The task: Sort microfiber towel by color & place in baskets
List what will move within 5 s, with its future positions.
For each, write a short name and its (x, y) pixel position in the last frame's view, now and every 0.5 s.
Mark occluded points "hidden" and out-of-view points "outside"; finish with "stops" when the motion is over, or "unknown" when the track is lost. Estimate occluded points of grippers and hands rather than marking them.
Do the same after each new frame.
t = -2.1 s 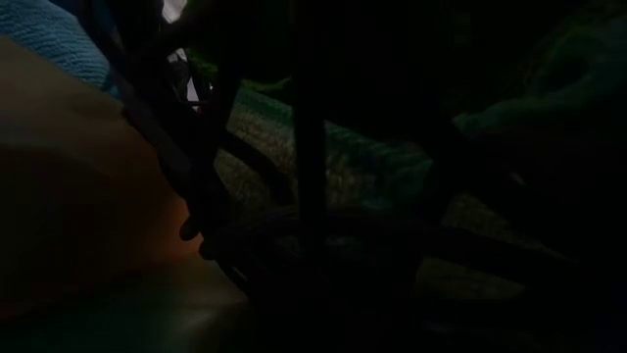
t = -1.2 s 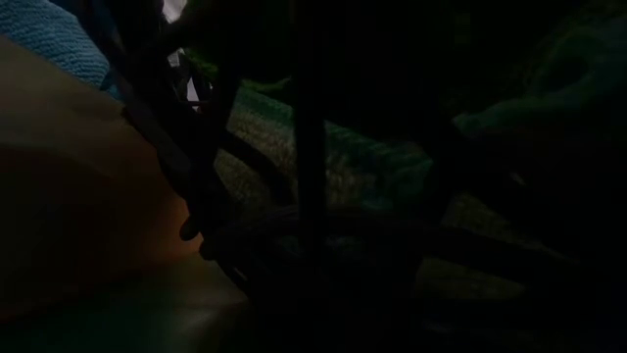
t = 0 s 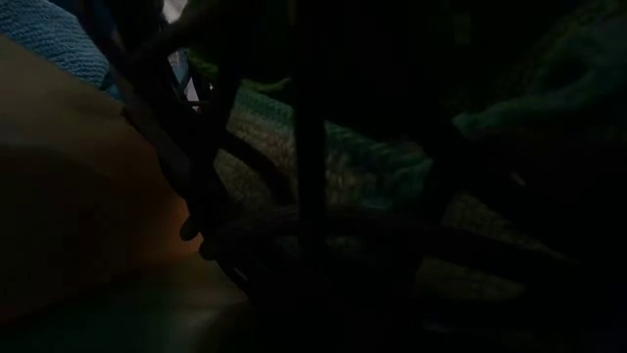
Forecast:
blue microfiber towel: (59, 41) (59, 41) (59, 41) (59, 41) (59, 41) (59, 41) (59, 41) (59, 41) (60, 42) (64, 46) (68, 54)

